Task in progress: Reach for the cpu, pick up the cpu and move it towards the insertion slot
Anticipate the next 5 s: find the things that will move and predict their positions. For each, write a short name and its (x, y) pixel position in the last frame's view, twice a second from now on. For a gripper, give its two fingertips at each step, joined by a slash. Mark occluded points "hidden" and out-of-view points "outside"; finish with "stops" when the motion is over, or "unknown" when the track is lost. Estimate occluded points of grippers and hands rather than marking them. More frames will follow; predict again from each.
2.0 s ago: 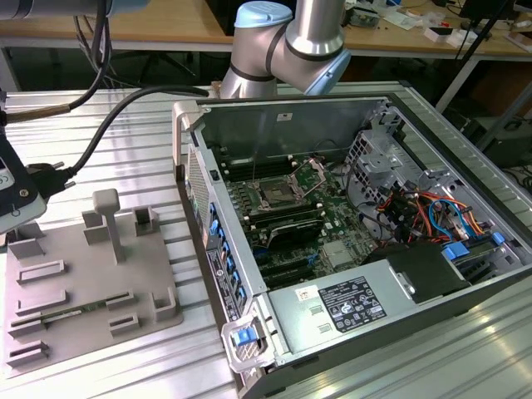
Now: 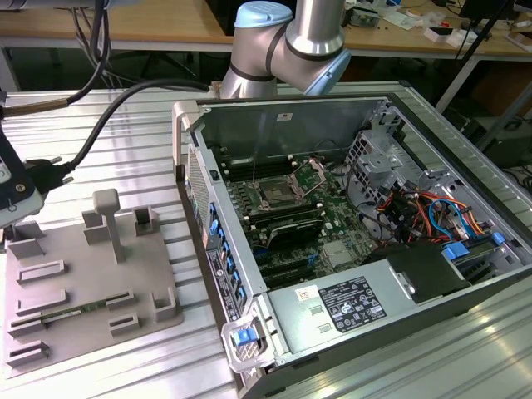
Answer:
gripper: (10, 235)/outside (10, 234)/outside (9, 233)/outside (7, 231)/outside (6, 229)/outside (5, 227)/outside (3, 225)/outside (2, 223)/outside (0, 221)/outside outside outside

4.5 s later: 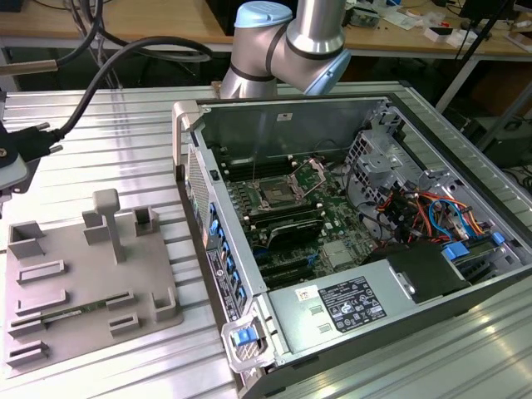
gripper: outside outside outside outside (1, 214)/outside (1, 213)/outside outside outside outside outside (9, 201)/outside

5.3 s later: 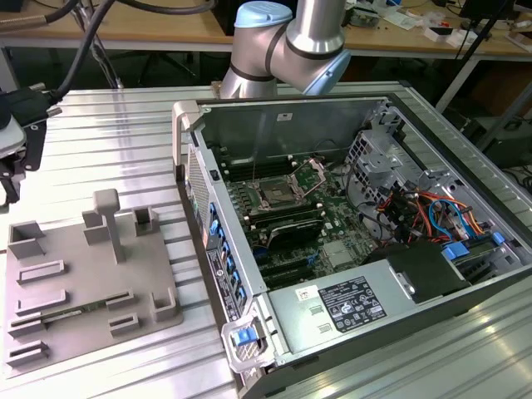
silver square CPU: (0, 198) (0, 195) (0, 193) (0, 188) (0, 183) stops
gripper: (14, 200)/outside (23, 197)/outside (22, 197)/outside (19, 189)/outside (18, 186)/outside (22, 186)/outside (24, 186)/outside (26, 185)/outside stops

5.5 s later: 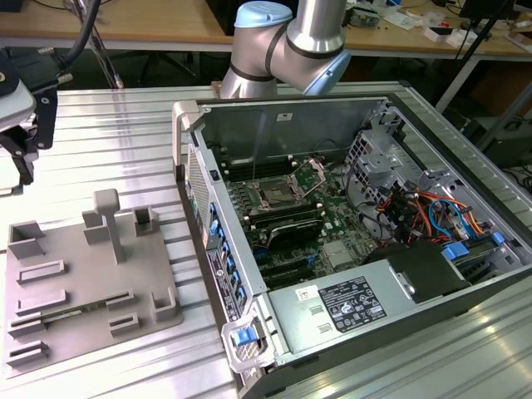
silver square CPU: (0, 178) (0, 177) (0, 176) (0, 174) (0, 172) (0, 171) (0, 169) stops
gripper: (28, 182)/outside (28, 181)/outside (28, 180)/outside (28, 178)/outside (27, 177)/outside (28, 175)/outside (28, 174)/outside stops

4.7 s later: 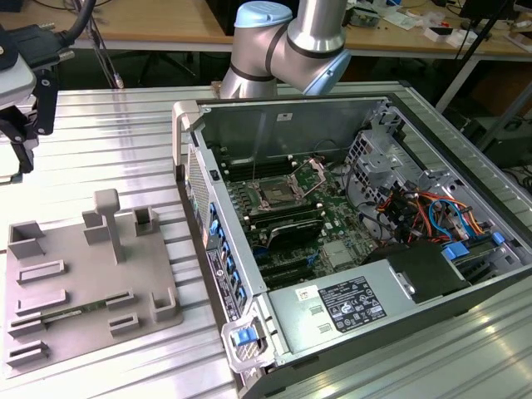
silver square CPU: (0, 166) (0, 165) (0, 161) (0, 157) (0, 156) (0, 154) (3, 153) (8, 152) (17, 151) (28, 150) (36, 150)
gripper: (27, 171)/outside (27, 170)/outside (26, 167)/outside (23, 162)/outside (26, 160)/outside (34, 159)/outside (40, 159)/outside (44, 158)/outside (50, 157)/outside (61, 156)/(3, 163) (69, 156)/(13, 162)

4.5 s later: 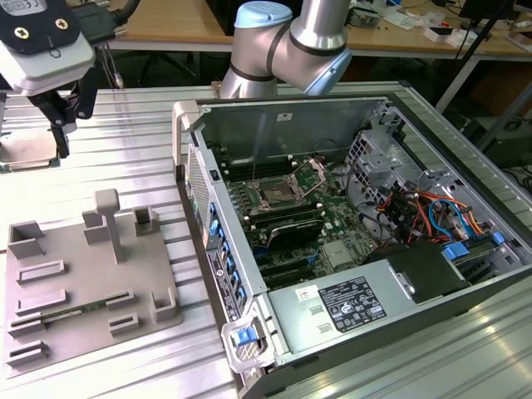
silver square CPU: (28, 150) (36, 150) (44, 149) (52, 148) (59, 147) (63, 146) (68, 145) (83, 144) (97, 143) (111, 142) (121, 141)
gripper: (61, 156)/(3, 163) (69, 156)/(13, 162) (77, 155)/(21, 161) (84, 154)/(28, 160) (89, 154)/(35, 160) (94, 153)/(40, 159) (98, 153)/(44, 159) (102, 152)/(49, 158) (106, 152)/(54, 158) (110, 151)/(58, 157) (146, 148)/(98, 153)

